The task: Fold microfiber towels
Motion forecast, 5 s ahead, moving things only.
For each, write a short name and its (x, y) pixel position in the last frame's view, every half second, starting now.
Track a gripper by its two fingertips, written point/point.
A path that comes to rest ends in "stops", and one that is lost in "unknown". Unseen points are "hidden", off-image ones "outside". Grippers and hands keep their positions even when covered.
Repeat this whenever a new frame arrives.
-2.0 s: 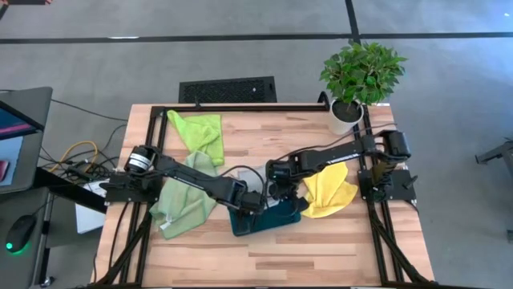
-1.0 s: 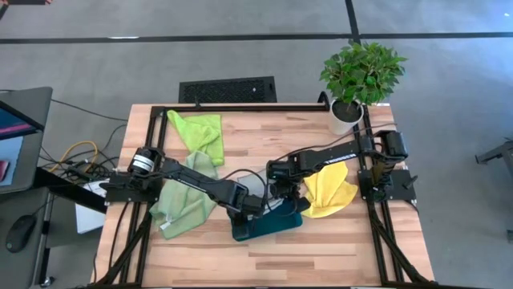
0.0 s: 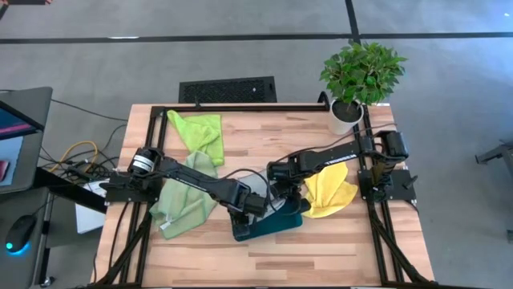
teal plastic tray: (263, 210) (263, 210) (263, 210) (264, 210) (265, 209) (265, 209) (265, 208) (265, 204) (261, 190) (261, 177) (261, 177)
folded gray towel: (261, 193) (260, 195) (259, 197) (259, 197) (260, 197) (261, 196) (262, 195) (260, 191) (256, 179) (256, 165) (256, 165)
robot's left gripper: (242, 210)/(243, 219) (239, 206)/(241, 215) (236, 199)/(238, 208) (235, 199)/(237, 208) (235, 199)/(237, 208) (230, 195)/(233, 203) (238, 202)/(242, 210) (235, 194)/(239, 202) (233, 171)/(236, 179) (232, 154)/(235, 161) (222, 162)/(227, 170)
robot's right gripper: (286, 206)/(283, 201) (286, 207)/(279, 199) (274, 205)/(267, 197) (271, 202)/(266, 195) (272, 201)/(267, 194) (277, 196)/(271, 188) (284, 187)/(280, 179) (281, 188)/(277, 180) (280, 180)/(276, 172) (279, 165)/(277, 156) (284, 169)/(282, 160)

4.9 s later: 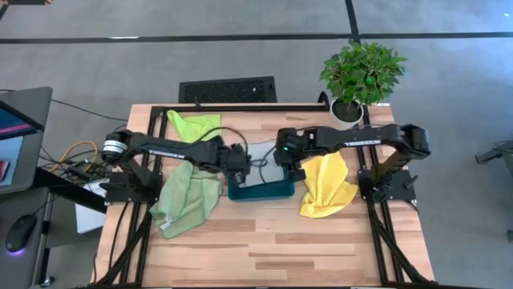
yellow towel: (327, 186) (327, 186) (327, 186) (327, 186) (327, 186) (327, 186) (323, 189) (315, 196) (312, 200) stops
robot's left gripper: (228, 157)/(233, 165) (208, 183)/(214, 190) (208, 189)/(214, 197) (210, 193)/(216, 201) (211, 197)/(217, 205) (213, 198)/(218, 206) (213, 198)/(218, 206) (231, 204)/(235, 213) (261, 216)/(262, 227) (279, 223)/(278, 233) (284, 226)/(283, 235)
robot's right gripper: (282, 165)/(280, 156) (297, 187)/(294, 177) (309, 203)/(308, 194) (311, 214)/(311, 205) (308, 209)/(308, 200) (307, 210)/(307, 203) (298, 215)/(298, 215) (286, 230)/(286, 230) stops

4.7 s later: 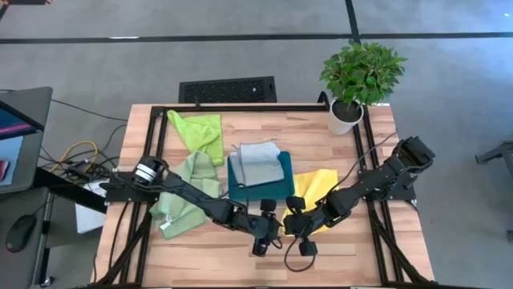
yellow towel: (312, 201) (312, 203) (312, 204) (312, 207) (312, 210) (312, 210) stops
robot's left gripper: (283, 226)/(282, 236) (286, 229)/(285, 234) (285, 233)/(285, 233) (284, 230)/(284, 230) (282, 233)/(282, 233) (281, 233)/(281, 233) (282, 232)/(282, 232) (286, 228)/(286, 228) (286, 222)/(286, 222) (287, 221)/(287, 221) (283, 220)/(283, 220)
robot's right gripper: (286, 234)/(286, 234) (286, 234)/(286, 234) (287, 237)/(287, 236) (299, 247)/(296, 238) (303, 247)/(301, 237) (304, 244)/(302, 236) (302, 239)/(301, 231) (304, 242)/(303, 233) (315, 245)/(315, 237) (318, 250)/(317, 242) (324, 246)/(324, 246)

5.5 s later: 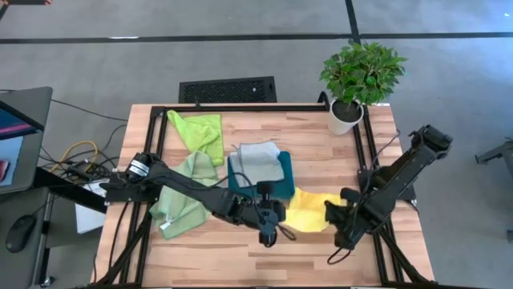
yellow towel: (313, 211) (319, 198) (321, 184) (321, 170) (316, 185) (317, 188) (317, 180) (318, 177) (317, 193) (314, 214) (312, 226)
robot's left gripper: (285, 210)/(285, 210) (293, 181)/(293, 181) (297, 152)/(297, 152) (300, 149)/(300, 149) (288, 174)/(288, 174) (283, 201)/(283, 201) (293, 176)/(293, 176) (309, 155)/(309, 155) (288, 206)/(288, 206) (281, 237)/(281, 237) (271, 257)/(271, 257)
robot's right gripper: (336, 220)/(336, 220) (350, 203)/(350, 202) (350, 188)/(350, 188) (343, 179)/(344, 179) (342, 176)/(342, 176) (341, 174)/(341, 174) (339, 169)/(339, 168) (340, 163)/(340, 162) (351, 195)/(351, 194) (357, 232)/(357, 232) (348, 256)/(348, 255)

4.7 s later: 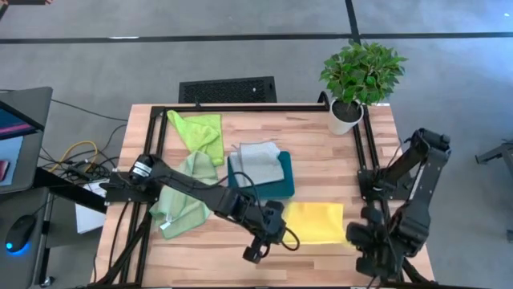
yellow towel: (313, 223) (311, 227) (309, 231) (308, 232) (308, 228) stops
robot's left gripper: (276, 246)/(276, 246) (267, 261)/(267, 261) (263, 261)/(263, 261) (275, 229)/(275, 229) (278, 216)/(278, 216) (278, 214)/(278, 215) (278, 208)/(279, 217) (275, 232)/(272, 242) (271, 237)/(268, 247) (272, 236)/(270, 246) (276, 239)/(273, 249)
robot's right gripper: (355, 246)/(355, 245) (343, 266)/(343, 265) (332, 279)/(333, 278) (337, 244)/(337, 244) (334, 228)/(334, 228) (332, 227)/(333, 224) (332, 228)/(337, 218) (324, 253)/(324, 239) (324, 256)/(324, 242) stops

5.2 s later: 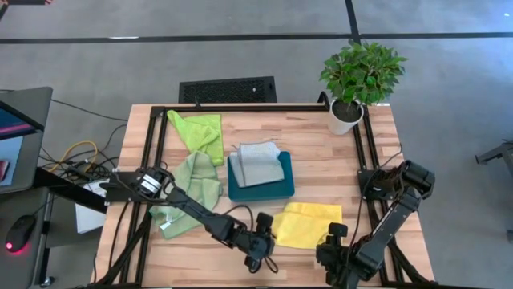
yellow towel: (307, 226) (307, 225) (307, 224) (307, 225) (312, 226) (317, 226) (321, 227) (325, 229) stops
robot's left gripper: (276, 237)/(273, 247) (277, 233)/(274, 243) (274, 230)/(273, 234) (273, 234)/(273, 235) (288, 229)/(288, 229) (304, 228)/(304, 228) (309, 224)/(309, 224) (319, 227)/(319, 227) (328, 228)/(328, 228) (328, 228)/(326, 233) (328, 223)/(325, 231)
robot's right gripper: (322, 257)/(323, 244) (322, 255)/(323, 242) (322, 256)/(323, 243) (322, 253)/(324, 240) (323, 249)/(325, 237) (323, 249)/(325, 237) (325, 252)/(327, 239) (332, 255)/(333, 242) (339, 255)/(340, 241) stops

